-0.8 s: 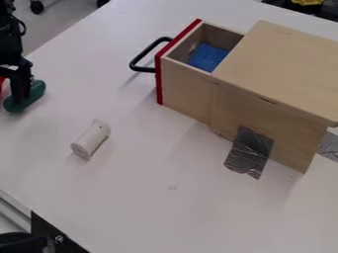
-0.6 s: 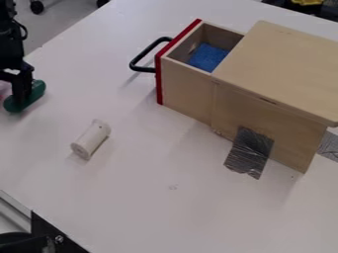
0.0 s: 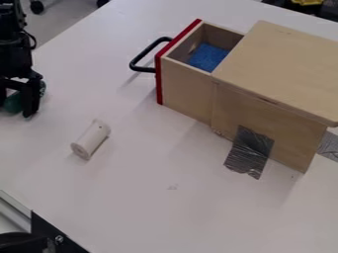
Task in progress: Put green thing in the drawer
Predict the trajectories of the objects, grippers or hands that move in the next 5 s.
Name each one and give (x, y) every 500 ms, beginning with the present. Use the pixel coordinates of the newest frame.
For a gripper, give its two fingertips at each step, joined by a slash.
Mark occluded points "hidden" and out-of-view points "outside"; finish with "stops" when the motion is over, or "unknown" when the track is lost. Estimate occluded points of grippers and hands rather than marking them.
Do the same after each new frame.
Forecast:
green toy cucumber: (25, 97) (24, 97) (22, 99) (20, 101) (25, 95) (40, 77) (55, 58) (73, 44) (96, 45) (110, 44) (123, 43)
black robot gripper: (1, 106)/(30, 116) (2, 104)/(30, 113) (3, 104)/(29, 113) (4, 104)/(28, 112) (11, 98)/(34, 104) (27, 80)/(49, 86) (42, 62)/(64, 68) (60, 48)/(83, 54) (84, 49)/(106, 55) (98, 49)/(120, 54) (111, 48)/(133, 53)

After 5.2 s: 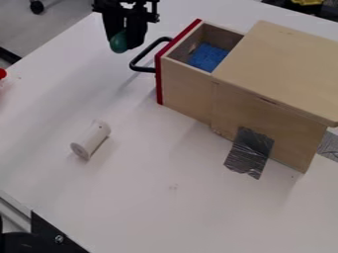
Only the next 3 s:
green toy cucumber: (125, 36) (137, 36) (156, 39) (177, 40) (192, 44) (198, 49) (201, 58)
black robot gripper: (113, 41)/(135, 47) (125, 42)/(147, 48) (144, 44)/(165, 51) (165, 45)/(187, 52) (180, 49)/(203, 54) (184, 52)/(211, 56) (184, 54)/(221, 57)

